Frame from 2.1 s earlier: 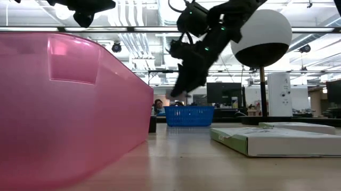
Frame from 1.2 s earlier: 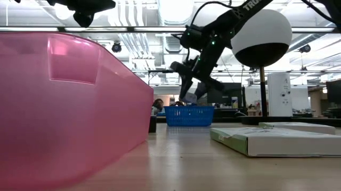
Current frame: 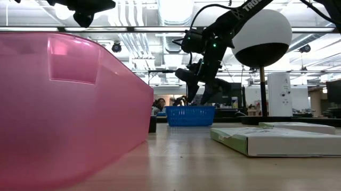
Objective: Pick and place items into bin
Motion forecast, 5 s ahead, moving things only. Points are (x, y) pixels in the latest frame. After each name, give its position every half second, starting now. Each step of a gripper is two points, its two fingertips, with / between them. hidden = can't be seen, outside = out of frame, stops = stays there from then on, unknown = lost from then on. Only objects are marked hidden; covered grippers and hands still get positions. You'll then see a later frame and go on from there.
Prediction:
small black block: (151, 124) (151, 124) (151, 124) (151, 124) (151, 124) (152, 124) (156, 121) (166, 107) (175, 98) (182, 104) hidden
robot's right gripper: (190, 102)/(201, 104) (159, 83)/(167, 89) (149, 68)/(148, 73) (154, 93)/(152, 96) (149, 117)/(149, 118) (150, 119)/(149, 120) (158, 115)/(159, 116) (161, 82)/(164, 85) (176, 97)/(181, 100) (179, 100)/(186, 102) (178, 100)/(187, 103)

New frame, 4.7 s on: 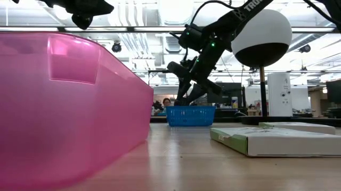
flat white and green box: (297, 129) (297, 129) (297, 129) (297, 129) (297, 129) (297, 129) (297, 129) (299, 129) (300, 129) (270, 111) hidden
robot's right gripper: (179, 100)/(186, 102) (173, 96)/(184, 102) (171, 39)/(172, 60) (258, 94)/(269, 98) (246, 101)/(263, 101) (243, 114)/(264, 115) (252, 123)/(272, 123) (253, 129)/(273, 130) (265, 130)/(270, 130) (253, 118)/(253, 119) (178, 29)/(178, 30)

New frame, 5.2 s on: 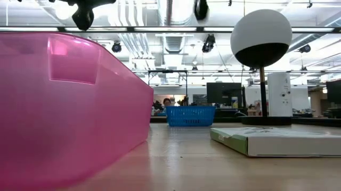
robot's left gripper: outside outside outside outside outside outside outside outside outside (135, 26)/(136, 25) (130, 67)/(131, 66)

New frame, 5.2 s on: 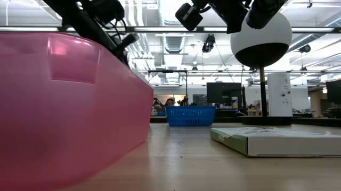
robot's left gripper: (131, 77)/(132, 76) (129, 87)/(130, 86) (129, 92)/(131, 91) (129, 92)/(132, 90) (130, 91)/(137, 87) (149, 52)/(153, 46) (156, 6)/outside (153, 2)/outside (149, 6)/outside stops
robot's right gripper: outside outside outside outside outside outside outside outside (218, 51)/(223, 58) outside (234, 37)/(253, 51)

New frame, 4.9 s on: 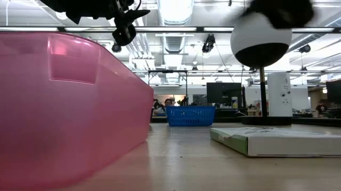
flat white and green box: (277, 142) (277, 142) (277, 142) (276, 142) (275, 141) (273, 142) (272, 142) (268, 142) (269, 141) (250, 112) (218, 65)
robot's right gripper: (205, 7)/(220, 26) (266, 92)/(291, 100) (269, 121)/(287, 125) (275, 126)/(296, 128) (271, 130)/(307, 134) (269, 127)/(305, 131) (267, 128)/(304, 133) (265, 142)/(303, 149) (280, 150)/(293, 153) (283, 144)/(292, 146) (226, 74)/(231, 78)

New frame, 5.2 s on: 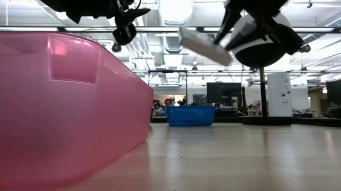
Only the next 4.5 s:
flat white and green box: (205, 46) (194, 31) (191, 22) (191, 19) (188, 26) (184, 35) (180, 45) (152, 82) hidden hidden
robot's left gripper: (149, 5)/outside outside (166, 4)/outside (180, 19)/outside (190, 15)/(190, 5) (188, 14)/(188, 13) (179, 36)/(179, 35) (150, 78)/(151, 77) (137, 87)/(138, 86) (133, 91)/(137, 88)
robot's right gripper: (215, 50)/(219, 53) (207, 35)/(211, 38) (203, 24)/(207, 27) (203, 19)/(206, 22) (202, 19)/(206, 21) (200, 19)/(207, 23) (205, 36)/(214, 41) (207, 39)/(214, 42) stops

